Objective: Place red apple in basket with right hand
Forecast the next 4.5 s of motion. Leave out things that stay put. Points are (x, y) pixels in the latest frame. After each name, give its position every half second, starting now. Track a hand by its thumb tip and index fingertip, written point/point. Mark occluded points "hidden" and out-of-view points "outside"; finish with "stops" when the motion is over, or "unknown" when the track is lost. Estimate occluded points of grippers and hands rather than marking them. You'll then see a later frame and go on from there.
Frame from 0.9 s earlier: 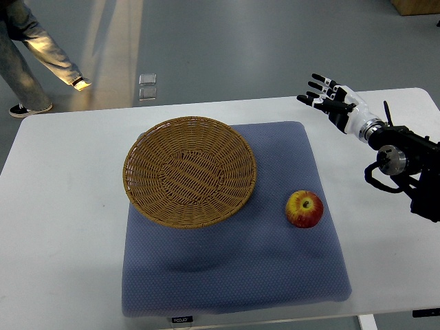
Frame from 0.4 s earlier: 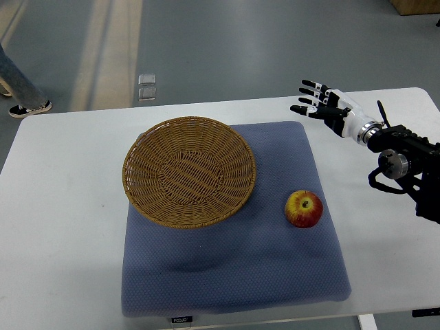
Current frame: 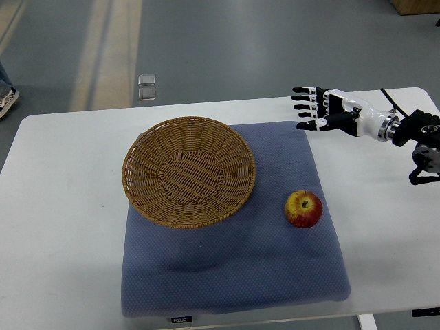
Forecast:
red apple: (304, 209) (304, 209) (304, 209) (304, 209) (305, 201) (290, 168) (244, 174) (197, 180) (188, 180) (188, 179)
white and black robot hand: (297, 126)/(299, 115) (318, 172)/(297, 136) (327, 211)/(289, 171) (316, 230)/(279, 194) (312, 222)/(283, 195) (295, 189)/(268, 162) (249, 194)/(223, 168) (204, 200)/(177, 175) (191, 179)/(160, 142) (247, 109)/(249, 90)

